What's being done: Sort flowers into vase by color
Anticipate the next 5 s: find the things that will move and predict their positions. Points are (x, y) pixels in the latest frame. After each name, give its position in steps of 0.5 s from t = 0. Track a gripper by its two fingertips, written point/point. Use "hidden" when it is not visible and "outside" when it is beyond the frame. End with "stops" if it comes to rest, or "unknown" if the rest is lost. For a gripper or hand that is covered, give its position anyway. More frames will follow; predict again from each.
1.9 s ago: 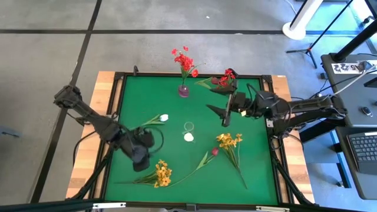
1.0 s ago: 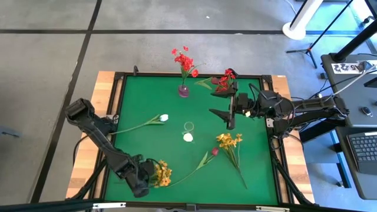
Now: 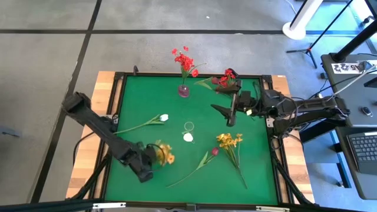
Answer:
yellow flower bunch: (154, 156) (147, 110) (158, 104) (166, 99) (178, 101) (185, 109) (183, 112) stops
yellow flower bunch: (232, 151) (232, 151) (232, 151) (232, 151) (232, 151) (232, 151) (232, 151) (232, 151) (232, 151) (231, 151) (230, 138)
robot's left gripper: (149, 163)/(149, 164) (151, 122)/(151, 122) (168, 114)/(168, 115) (179, 113)/(179, 113) (187, 105)/(187, 107) (188, 115)/(188, 122) (173, 111)/(174, 121) (161, 112)/(164, 121) stops
robot's right gripper: (211, 104)/(214, 89) (217, 103)/(220, 88) (216, 105)/(219, 90) (216, 103)/(219, 89) (216, 103)/(220, 89) (216, 101)/(220, 87) (223, 100)/(228, 88) (227, 128)/(232, 119) (234, 156)/(241, 148) (232, 161)/(238, 155) (234, 145)/(235, 144)

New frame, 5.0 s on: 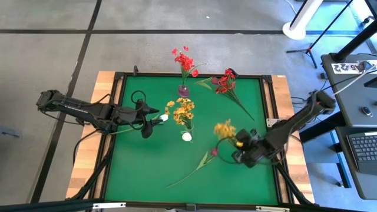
yellow flower bunch: (230, 138) (220, 123) (210, 116) (201, 114) (200, 115) (200, 117) stops
robot's right gripper: (234, 145)/(235, 144) (225, 115)/(226, 115) (204, 121)/(204, 120) (194, 119)/(194, 118) (192, 120)/(194, 115) (192, 124)/(196, 110) (198, 118)/(201, 101) (222, 95)/(231, 80) (235, 99)/(245, 89) (235, 99)/(243, 94) (236, 106)/(242, 102)

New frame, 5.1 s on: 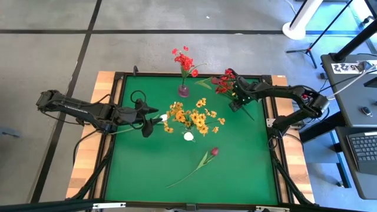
red flower bunch: (230, 90) (227, 84) (234, 62) (242, 50) (226, 59) (208, 62) (193, 64) (185, 67) (181, 69) (178, 69) (177, 69)
robot's right gripper: (236, 106)/(241, 103) (234, 101)/(234, 100) (240, 79)/(240, 79) (235, 73)/(235, 73) (213, 78)/(213, 78) (196, 80)/(196, 80) (185, 81)/(185, 81) (185, 79)/(185, 79) (183, 83)/(183, 83) (178, 81)/(178, 81) (179, 79)/(179, 79)

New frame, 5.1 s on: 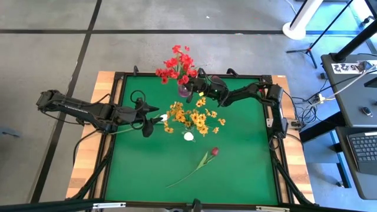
red flower bunch: (176, 69) (177, 69) (175, 69) (173, 73) (171, 79) stops
purple glass vase: (184, 90) (184, 90) (184, 92) (184, 94) (185, 96) (187, 97) stops
red flower bunch: (186, 65) (186, 64) (186, 66) (186, 68) (187, 70) (188, 71) (192, 71) (197, 72) (201, 74) stops
dark red tulip: (206, 81) (207, 78) (208, 80) (209, 81) (210, 82) (213, 84) stops
robot's left gripper: (159, 110)/(162, 119) (159, 110)/(162, 119) (159, 110)/(162, 118) (159, 110)/(162, 119) (159, 110)/(162, 119) (159, 110)/(162, 119) (158, 110)/(162, 119) (158, 110)/(162, 119) (158, 110)/(162, 119) (158, 110)/(162, 119) (148, 123)/(152, 131)
robot's right gripper: (179, 78)/(179, 78) (179, 78)/(179, 78) (179, 81)/(179, 81) (178, 88)/(178, 88) (179, 90)/(179, 88) (182, 95)/(183, 89) (184, 97)/(186, 90) (190, 97)/(191, 90) (195, 95)/(197, 88) (210, 95)/(211, 87) (230, 93)/(230, 84)

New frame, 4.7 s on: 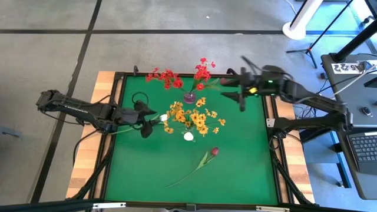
yellow flower bunch: (178, 117) (178, 117) (178, 117) (178, 117) (178, 117) (178, 117) (178, 117) (178, 117) (182, 109) (187, 101) (188, 100)
white tulip: (148, 122) (148, 122) (148, 121) (148, 114) (147, 96) (148, 113) (157, 128) (170, 122) (174, 125) (176, 132) (179, 129)
white tulip: (188, 135) (188, 135) (188, 135) (188, 135) (188, 135) (188, 135) (188, 135) (188, 135) (193, 127) (194, 121) (193, 120)
clear glass vase: (188, 127) (188, 127) (188, 127) (188, 127) (188, 127) (188, 127) (188, 127) (188, 127) (191, 121) (192, 116) (193, 115)
robot's left gripper: (157, 113)/(160, 121) (144, 123)/(149, 130) (138, 122)/(143, 128) (138, 122)/(138, 122) (142, 102)/(142, 102) (155, 123)/(155, 123) (167, 134)/(167, 134) (182, 123)/(182, 123) (187, 122)/(187, 122) (186, 124)/(188, 127) (187, 118)/(190, 125)
robot's right gripper: (221, 94)/(222, 86) (228, 93)/(229, 85) (223, 96)/(223, 88) (222, 104)/(222, 96) stops

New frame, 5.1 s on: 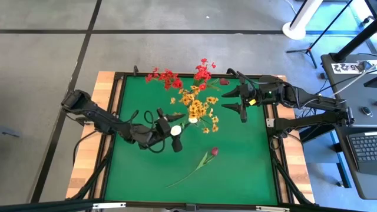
white tulip: (180, 128) (182, 128) (175, 131) (172, 132) (172, 132) (172, 132) (172, 132) (170, 130) (169, 128) (169, 130) (168, 131)
robot's left gripper: (186, 116)/(190, 124) (188, 117)/(193, 129) (175, 105)/(181, 117) (151, 99)/(159, 111) (143, 124)/(148, 136) (157, 124)/(161, 133) (176, 125)/(177, 136) (182, 124)/(185, 134) (182, 122)/(184, 129) (182, 124)/(184, 130) (183, 118)/(185, 124)

